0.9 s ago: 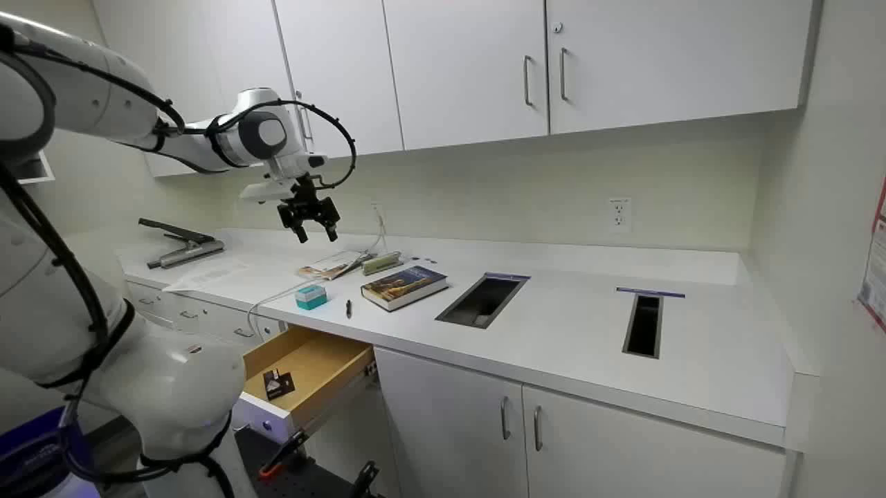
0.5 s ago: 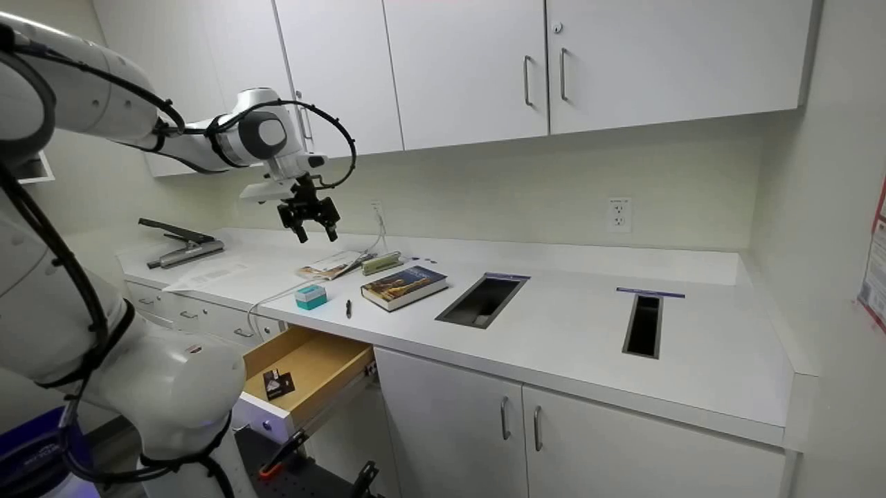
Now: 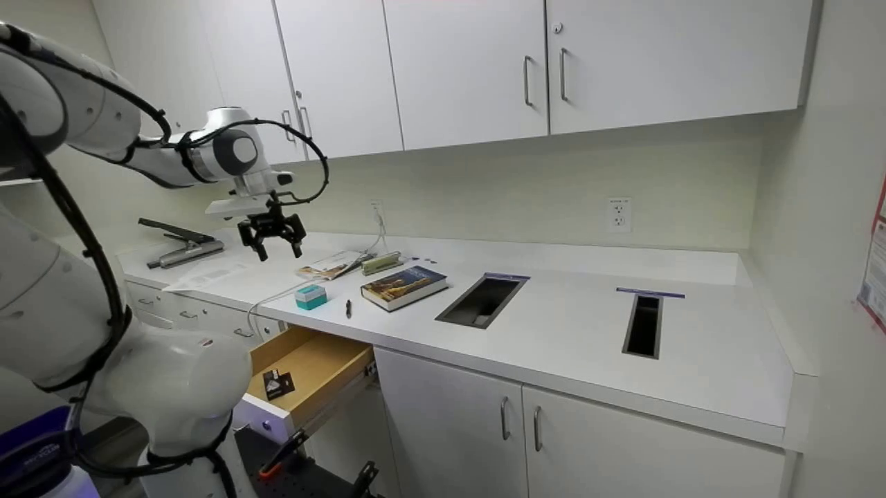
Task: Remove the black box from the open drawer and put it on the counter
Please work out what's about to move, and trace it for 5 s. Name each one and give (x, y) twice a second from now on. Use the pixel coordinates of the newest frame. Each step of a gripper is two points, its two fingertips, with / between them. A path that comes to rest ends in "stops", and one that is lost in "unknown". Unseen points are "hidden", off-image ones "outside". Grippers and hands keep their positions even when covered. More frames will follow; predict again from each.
black box: (278, 383) (278, 383) (278, 383) (278, 383) (278, 383) (278, 383) (278, 383) (278, 383) (278, 383) (277, 382) (280, 363)
gripper: (299, 256)/(268, 259) (256, 287)/(220, 294) (257, 288)/(221, 296) (261, 314)/(225, 324) (264, 345)/(229, 354) (271, 359)/(238, 369) (278, 365)/(246, 375) (282, 372)/(251, 383) (284, 378)/(254, 388) (281, 382)/(267, 387) (285, 362)/(271, 367)

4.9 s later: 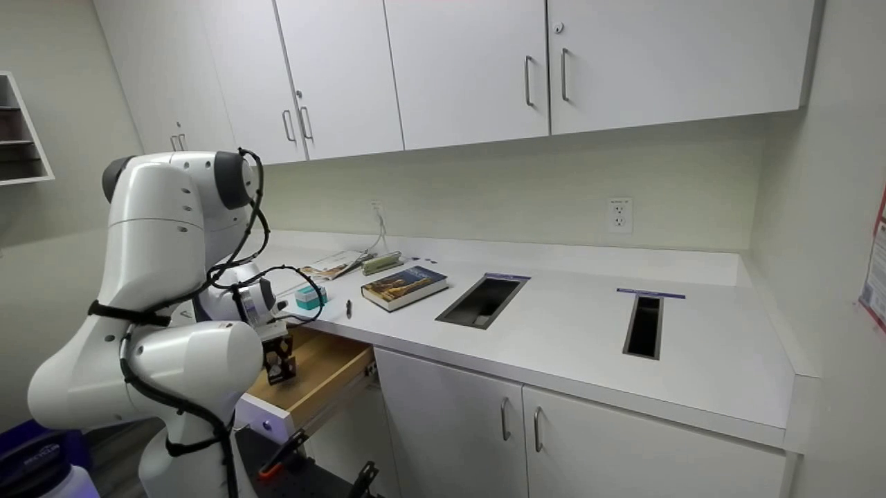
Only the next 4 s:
black box: (280, 368) (283, 329) (302, 302) (309, 299) (319, 294) (331, 287) (342, 281) (349, 289) (349, 289)
gripper: (286, 367)/(272, 372) (287, 329)/(274, 334) (307, 301)/(293, 306) (317, 298)/(304, 302) (332, 286)/(320, 289) (347, 275)/(337, 277) (347, 279)/(337, 282) (352, 277)/(338, 281) (349, 253)/(328, 258)

